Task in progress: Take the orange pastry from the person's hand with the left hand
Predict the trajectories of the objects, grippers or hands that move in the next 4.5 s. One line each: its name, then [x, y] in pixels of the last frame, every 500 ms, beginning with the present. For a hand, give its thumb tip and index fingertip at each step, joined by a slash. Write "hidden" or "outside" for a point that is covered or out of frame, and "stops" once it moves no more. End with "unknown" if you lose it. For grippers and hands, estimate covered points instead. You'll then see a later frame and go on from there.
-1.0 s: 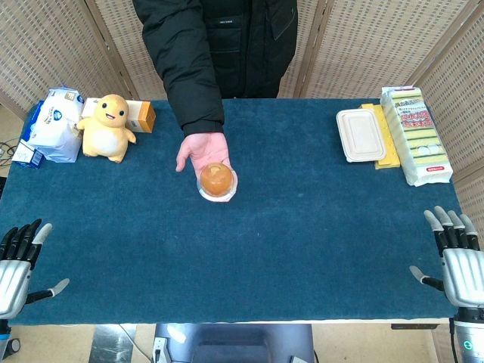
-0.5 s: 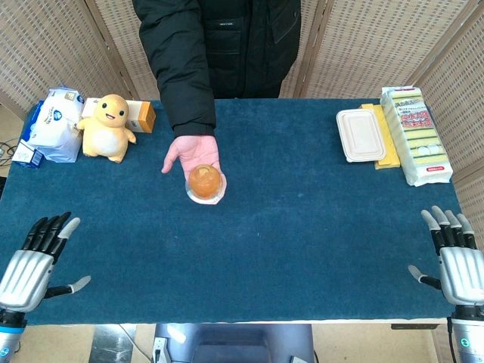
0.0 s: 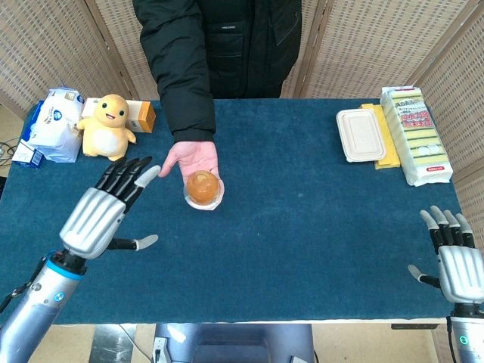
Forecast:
orange pastry in clear cup: [203, 189] [203, 194] [203, 192] [201, 188] [196, 192] [177, 203] [132, 216] [135, 229] stops
left robot hand: [157, 237]/[159, 167] [213, 222]/[224, 157] [215, 211]/[218, 166] [215, 207]/[213, 167] [209, 211]/[206, 169] [189, 222]/[187, 180] [141, 231]/[141, 197] [144, 244]/[143, 213] [121, 247]/[125, 193] [78, 259]/[62, 204]
human hand: [160, 176]/[194, 204] [157, 178]/[194, 207] [154, 177]/[192, 206] [151, 173]/[190, 203] [157, 172]/[194, 201] [161, 171]/[196, 200] [158, 172]/[198, 197] [157, 169]/[197, 194] stops

